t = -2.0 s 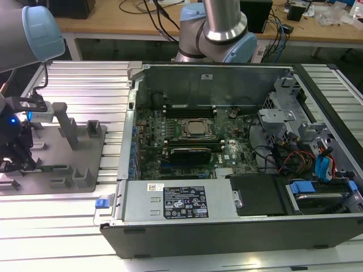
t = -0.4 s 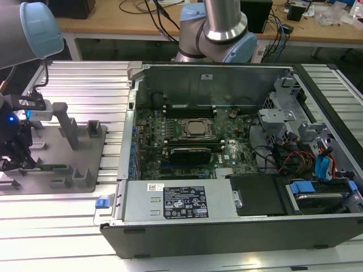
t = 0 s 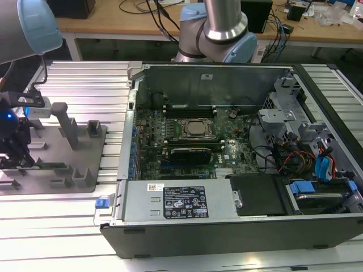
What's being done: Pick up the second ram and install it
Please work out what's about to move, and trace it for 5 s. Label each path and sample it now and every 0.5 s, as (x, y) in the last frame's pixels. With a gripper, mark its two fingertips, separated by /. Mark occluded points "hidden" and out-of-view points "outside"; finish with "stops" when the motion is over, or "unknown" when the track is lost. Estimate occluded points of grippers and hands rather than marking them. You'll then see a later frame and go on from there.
green RAM stick: (35, 166) (31, 161) (28, 156) (24, 151) (22, 147) (19, 141) (16, 136) (14, 132) (11, 127) (7, 121) (4, 111)
gripper: (23, 177)/(23, 177) (19, 171)/(19, 171) (16, 168)/(16, 168) (12, 162)/(12, 162) (9, 158)/(9, 158) (6, 152)/(6, 152) (4, 147)/(4, 147) (2, 144)/(2, 144) outside outside outside

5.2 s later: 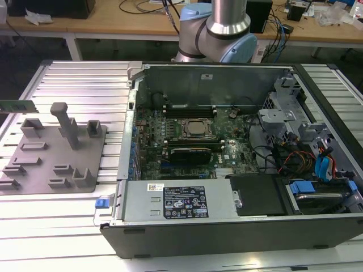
green RAM stick: (3, 107) (2, 101) (1, 95) (1, 90) (1, 88) (4, 88) (26, 88) (47, 88) (70, 88) (99, 88) (127, 88)
gripper: outside outside outside outside outside outside (12, 98)/(12, 98) (35, 98)/(35, 98) (54, 98)/(54, 98) (80, 98)/(80, 98) (112, 98)/(112, 98)

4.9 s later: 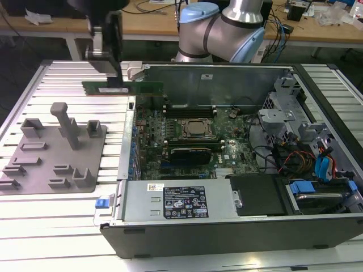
green RAM stick: (123, 88) (143, 87) (158, 87) (172, 91) (181, 93) (187, 95) (191, 97) (195, 100) (198, 103) (197, 106) (196, 109)
gripper: (104, 98)/(104, 98) (135, 97)/(135, 97) (146, 95)/(146, 95) (163, 99)/(163, 99) (174, 102)/(174, 102) (179, 103)/(179, 103) (185, 105)/(185, 105) (191, 108)/(191, 108) (190, 111)/(190, 111) (189, 113)/(189, 113) (189, 116)/(189, 116)

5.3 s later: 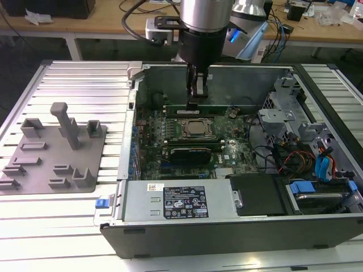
green RAM stick: (196, 110) (196, 114) (195, 118) (195, 122) (194, 125) (193, 129) (193, 132) (193, 133) stops
gripper: (188, 118)/(188, 118) (188, 122)/(188, 122) (189, 127)/(189, 127) (188, 129)/(188, 129) (186, 133)/(186, 133) (185, 136)/(185, 136) (185, 138)/(185, 138) (185, 141)/(185, 141) stops

